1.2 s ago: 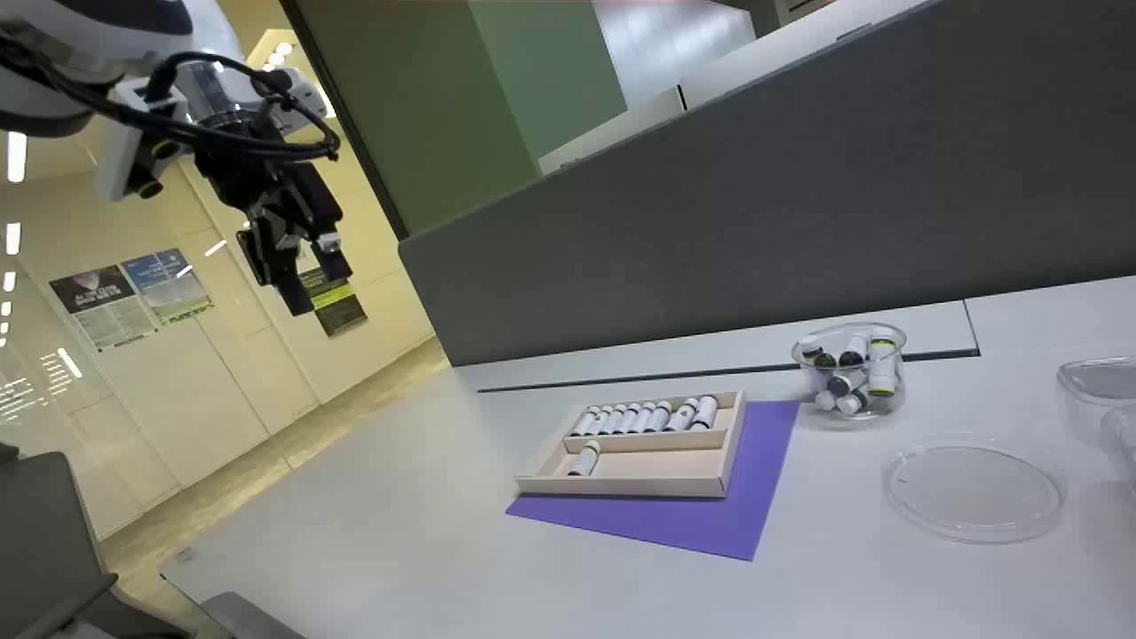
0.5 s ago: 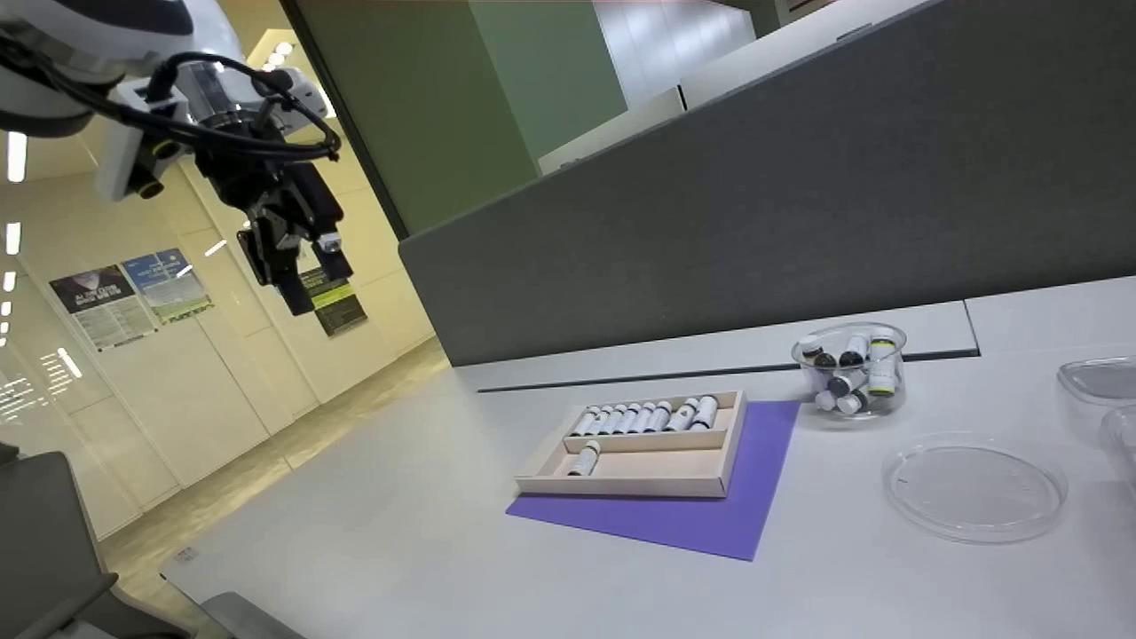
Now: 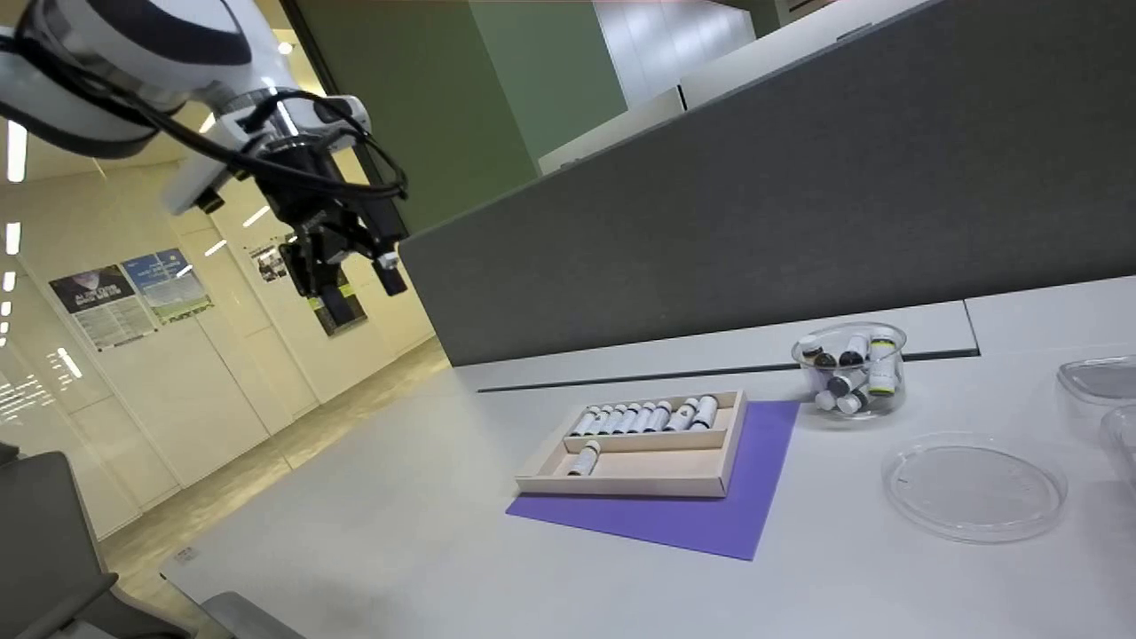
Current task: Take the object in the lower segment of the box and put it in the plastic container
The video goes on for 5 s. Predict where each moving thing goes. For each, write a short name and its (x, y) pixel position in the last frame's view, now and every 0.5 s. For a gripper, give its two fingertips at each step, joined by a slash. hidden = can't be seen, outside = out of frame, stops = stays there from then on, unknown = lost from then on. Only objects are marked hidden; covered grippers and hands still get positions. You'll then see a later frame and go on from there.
small white bottle: (584, 460) (584, 460) (584, 460) (584, 460) (584, 460) (584, 460) (587, 462) (598, 450) (629, 435) (754, 433) (866, 429)
gripper: (398, 292)/(350, 320) (504, 349)/(449, 366) (545, 399)/(492, 409) (547, 401)/(496, 412) (602, 422)/(549, 430) (625, 465)/(575, 467) (608, 464)/(590, 465) (611, 453)/(600, 450) (643, 433)/(631, 427) (790, 436)/(771, 431) (906, 413)/(882, 410)

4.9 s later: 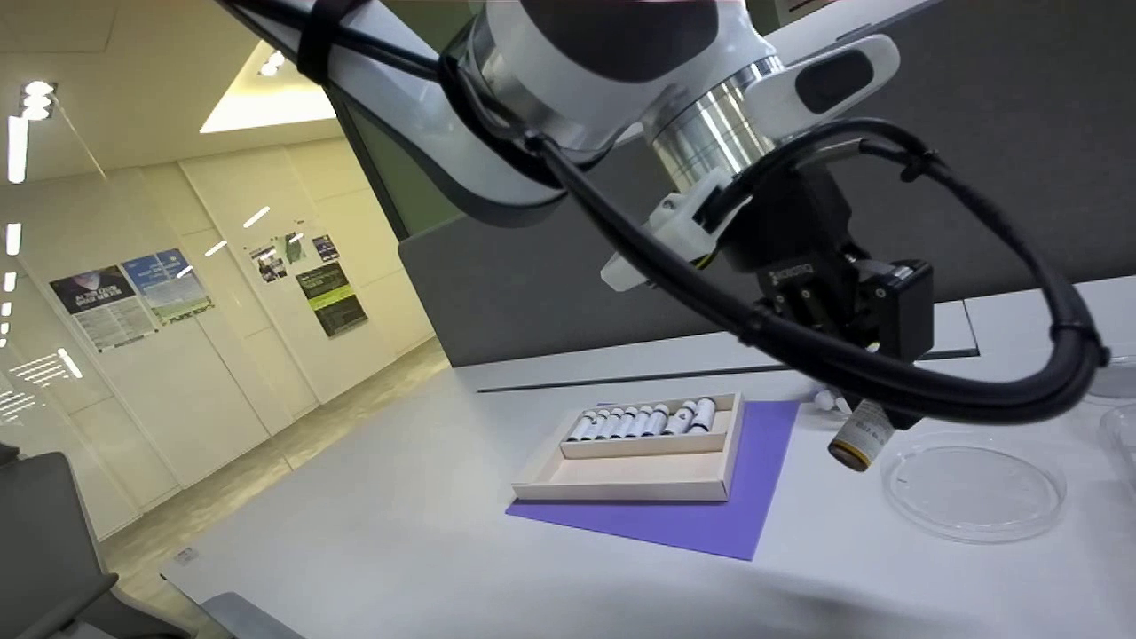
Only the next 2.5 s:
small white bottle: (868, 430) (871, 423) (1015, 382) hidden hidden hidden
gripper: (907, 415)/(882, 411) (902, 412)/(877, 408) (1054, 374)/(1019, 370) outside outside outside

